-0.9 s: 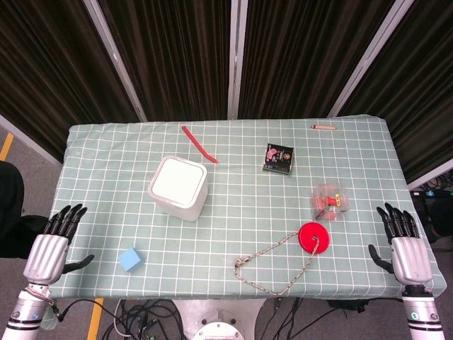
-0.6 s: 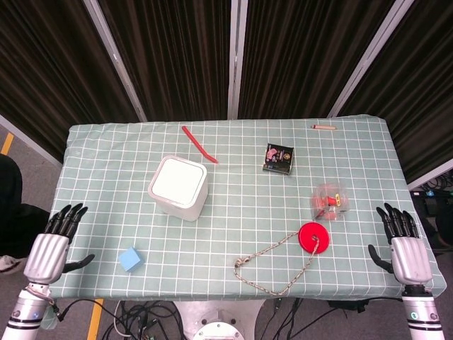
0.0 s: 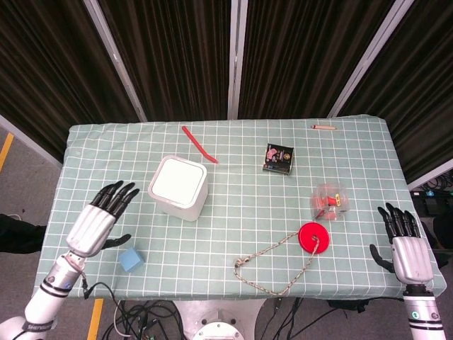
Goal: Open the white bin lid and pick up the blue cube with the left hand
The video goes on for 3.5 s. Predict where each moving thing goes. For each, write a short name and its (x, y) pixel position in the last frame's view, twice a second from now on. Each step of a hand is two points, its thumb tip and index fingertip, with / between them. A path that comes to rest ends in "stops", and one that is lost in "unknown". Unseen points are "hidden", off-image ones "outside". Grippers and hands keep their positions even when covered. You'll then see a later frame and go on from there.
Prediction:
white bin lid: (178, 181) (178, 181) (178, 181) (183, 158) stops
blue cube: (131, 260) (131, 260) (131, 260) (131, 260) (131, 260) (131, 260) (125, 253) (127, 217)
left robot hand: (130, 236)/(139, 190) (161, 227)/(179, 184) (162, 229)/(180, 188) (136, 230)/(143, 181) (129, 269)/(139, 223) (134, 275)/(143, 242) (134, 259)/(136, 242) (137, 220)/(137, 207)

